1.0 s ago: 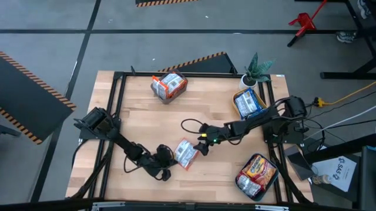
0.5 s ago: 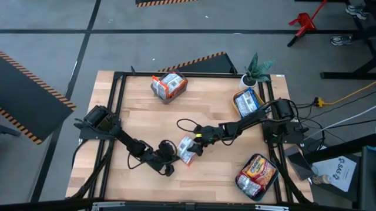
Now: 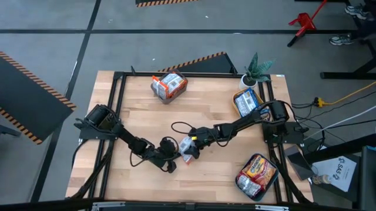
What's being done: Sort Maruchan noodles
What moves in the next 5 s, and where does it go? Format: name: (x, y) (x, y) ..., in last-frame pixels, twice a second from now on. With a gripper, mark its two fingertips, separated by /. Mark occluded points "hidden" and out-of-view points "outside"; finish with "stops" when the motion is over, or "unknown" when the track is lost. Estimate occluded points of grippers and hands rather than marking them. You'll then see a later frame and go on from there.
orange and white noodle packet: (187, 149) (179, 127) (174, 100) (177, 63) (172, 75) (170, 78) stops
robot's left gripper: (180, 154)/(180, 154) (179, 155)/(179, 155) (172, 136)/(172, 136) (170, 131)/(170, 131) stops
robot's right gripper: (184, 154)/(187, 147) (181, 149)/(182, 147) (170, 100)/(171, 97) (175, 64)/(177, 62) (171, 75)/(172, 74) (167, 82)/(169, 81) (166, 80)/(170, 77) (169, 69)/(174, 65) (176, 65)/(180, 62) (172, 73)/(173, 71) (173, 62)/(175, 61)

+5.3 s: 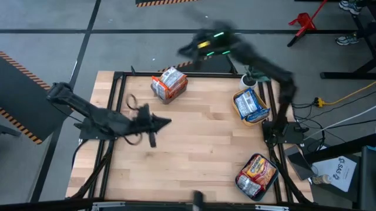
robot's left gripper: (172, 122)/(172, 122) (148, 96)/(148, 96) (146, 106)/(146, 106) (150, 116)/(150, 116) stops
robot's right gripper: (176, 55)/(177, 53) (234, 69)/(234, 66) (246, 95)/(246, 94) (239, 102)/(239, 100) stops

